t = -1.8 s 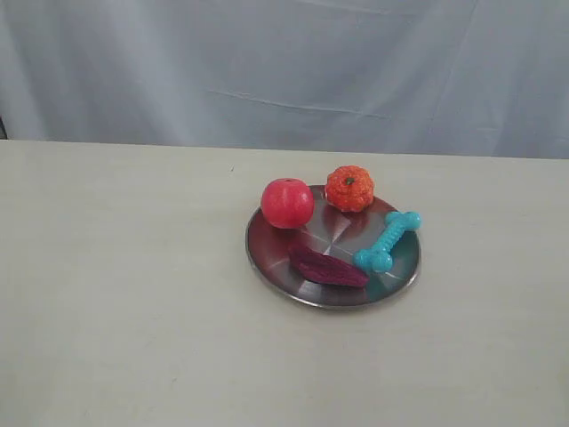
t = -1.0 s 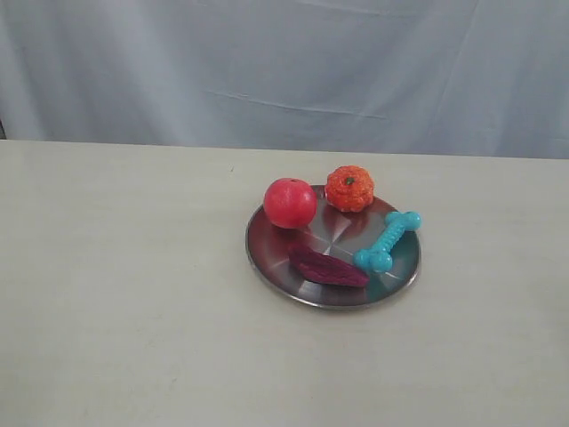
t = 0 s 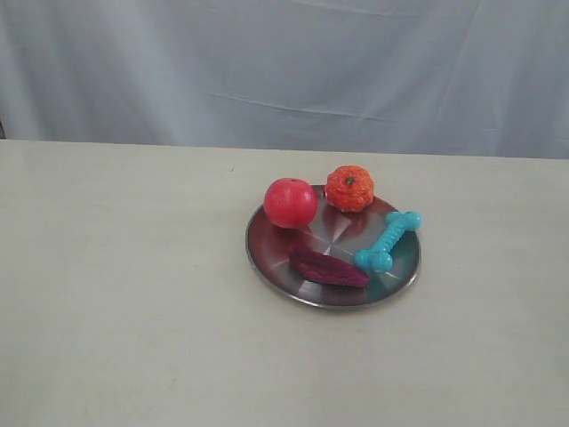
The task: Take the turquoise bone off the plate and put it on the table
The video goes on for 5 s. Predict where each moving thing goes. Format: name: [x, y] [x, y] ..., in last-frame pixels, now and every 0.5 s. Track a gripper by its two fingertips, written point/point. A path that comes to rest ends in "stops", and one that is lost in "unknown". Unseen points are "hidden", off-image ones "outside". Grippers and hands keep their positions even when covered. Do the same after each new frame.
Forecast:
turquoise toy bone: [388, 241] [388, 241] [388, 241] [388, 241] [388, 243] [390, 243] [390, 240] [386, 235] [380, 231] [384, 237] [413, 177]
black robot gripper: outside outside outside [371, 224]/[403, 227] [372, 234]/[406, 235] [375, 238]/[410, 238] [377, 237]/[411, 238] [373, 235]/[406, 238] [366, 233]/[397, 238] [369, 239]/[397, 243] [395, 179]/[424, 180]

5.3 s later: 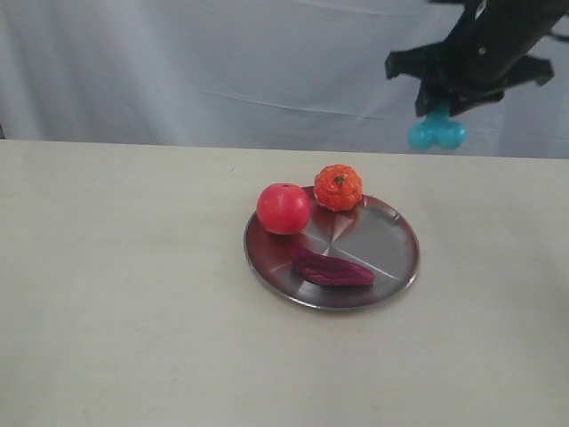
turquoise toy bone: [439, 114] [567, 73] [525, 139] [495, 192] [474, 235] [469, 245] [470, 257] [470, 271] stops
black robot gripper: [420, 116]/[452, 116] outside [489, 174]/[525, 168] [478, 200]/[511, 193] [459, 243]/[487, 235] [455, 252]/[483, 245] [450, 257]/[484, 254] [444, 262]/[485, 265] [498, 138]/[509, 136] outside outside

